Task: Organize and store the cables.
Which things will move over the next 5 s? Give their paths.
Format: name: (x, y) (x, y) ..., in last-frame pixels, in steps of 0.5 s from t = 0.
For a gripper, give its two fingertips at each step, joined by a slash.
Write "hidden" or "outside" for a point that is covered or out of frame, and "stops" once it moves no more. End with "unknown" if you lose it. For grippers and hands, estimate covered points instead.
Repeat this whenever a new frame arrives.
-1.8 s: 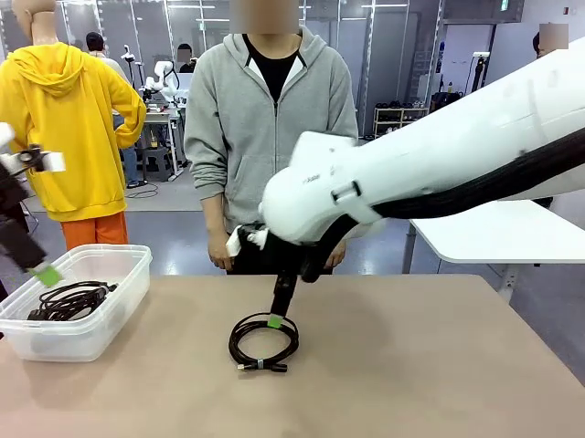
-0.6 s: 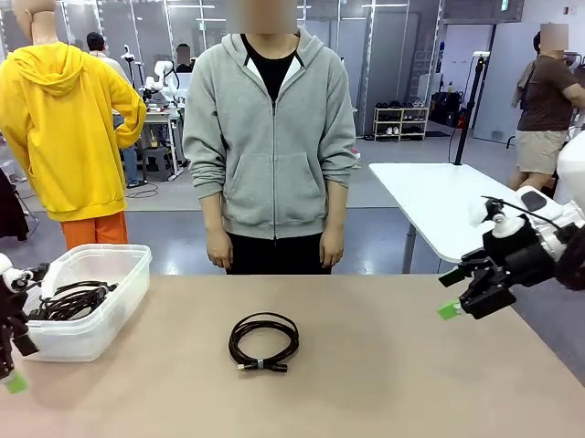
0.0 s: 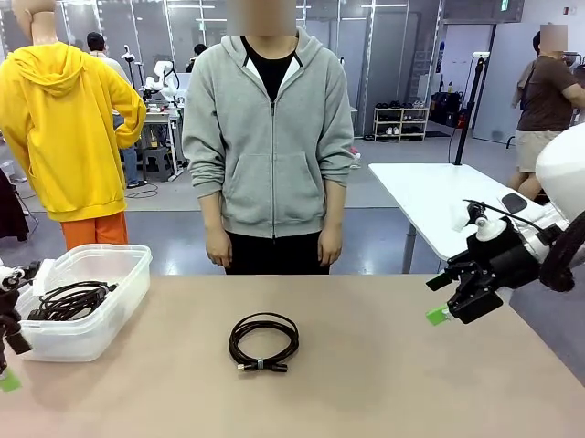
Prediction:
robot's left gripper: (9, 390)/(25, 353) (87, 366)/(113, 321) (195, 354)/(215, 318) (229, 349)/(240, 317) (232, 351)/(243, 318) (241, 366)/(249, 333) (261, 368)/(265, 337) (258, 370)/(261, 340) (254, 376)/(258, 345) (255, 384)/(258, 353) (256, 385)/(259, 357)
robot's right gripper: (428, 290)/(428, 318) (500, 309)/(516, 337) (537, 321)/(563, 356) stops

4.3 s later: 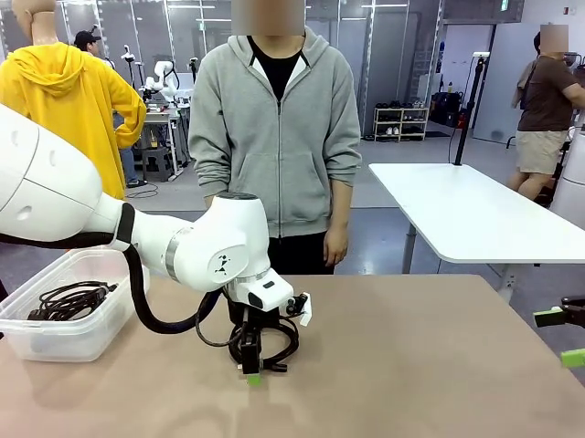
coiled black cable: (263, 342) (263, 342) (263, 342) (263, 344) (263, 336) (261, 314) (259, 283) (258, 270) (241, 251) (178, 213) (117, 221)
robot's left gripper: (254, 382)/(258, 352) (255, 385)/(259, 356) (258, 386)/(261, 362) (260, 376)/(261, 367) (260, 368)/(261, 364) (255, 334)/(256, 330) (252, 301)/(253, 298) (252, 304)/(253, 300) (240, 287)/(242, 283) (163, 242)/(166, 238) (75, 256)/(78, 252)

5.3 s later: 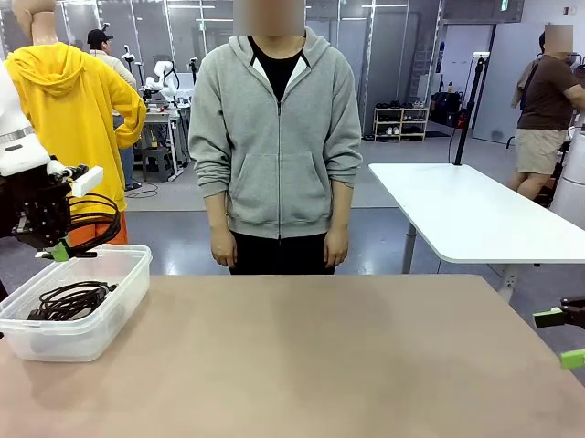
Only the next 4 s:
coiled black cable: (80, 226) (79, 249) (77, 271) (76, 285) stops
robot's left gripper: (64, 260)/(68, 256) (55, 287)/(58, 284) (52, 294)/(62, 283) (52, 293)/(66, 274) stops

